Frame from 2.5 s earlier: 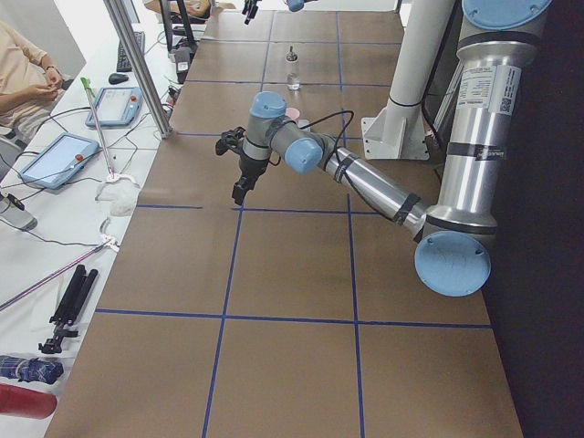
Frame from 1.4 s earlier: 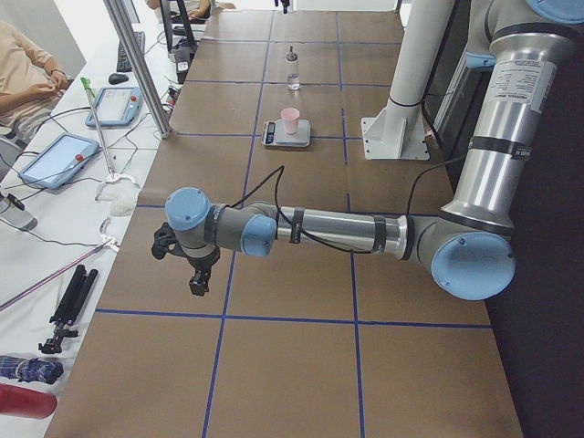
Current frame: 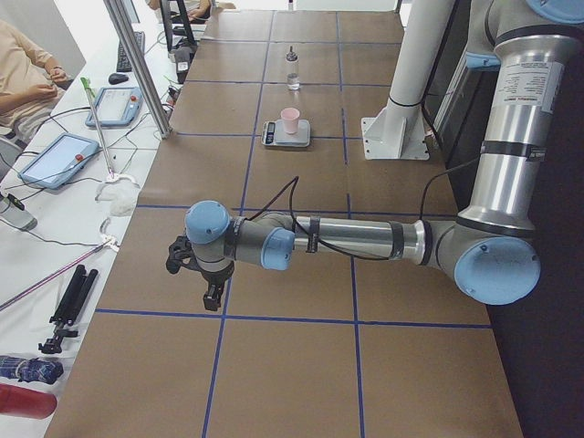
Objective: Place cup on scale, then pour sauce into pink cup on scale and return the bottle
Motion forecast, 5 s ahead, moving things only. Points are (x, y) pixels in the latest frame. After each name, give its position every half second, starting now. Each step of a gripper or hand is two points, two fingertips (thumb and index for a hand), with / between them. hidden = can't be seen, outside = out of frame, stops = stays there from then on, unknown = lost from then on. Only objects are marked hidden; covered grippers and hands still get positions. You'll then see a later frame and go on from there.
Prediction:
human hand on the left: (52, 86)/(57, 90) (51, 84)/(56, 88) (50, 83)/(55, 87) (49, 82)/(55, 86) (49, 83)/(55, 86) (49, 83)/(55, 87) (48, 81)/(54, 85) (47, 79)/(53, 82) (46, 76)/(53, 79) (43, 72)/(50, 76) (40, 67)/(47, 72)
human hand on the right: (55, 77)/(62, 81) (51, 77)/(57, 83) (52, 78)/(59, 85) (54, 79)/(62, 87) (53, 79)/(59, 86) (51, 79)/(57, 86) (50, 78)/(56, 85) (49, 77)/(56, 84) (49, 76)/(55, 83) (48, 74)/(52, 81) (47, 73)/(49, 80)
robot's left gripper: (217, 303)/(228, 273) (221, 299)/(232, 269) (224, 298)/(235, 268) (225, 299)/(236, 269) (226, 299)/(237, 269) (226, 293)/(237, 264) (229, 292)/(240, 263) (230, 291)/(242, 262) (232, 293)/(243, 264) (240, 297)/(249, 266) (236, 297)/(246, 267)
robot's right gripper: (293, 4)/outside (295, 6)/outside (295, 7)/(290, 0) (294, 8)/(289, 1) (294, 9)/(288, 3) (294, 11)/(288, 4) (296, 11)/(289, 4) (298, 12)/(292, 5) (301, 13)/(296, 6) stops

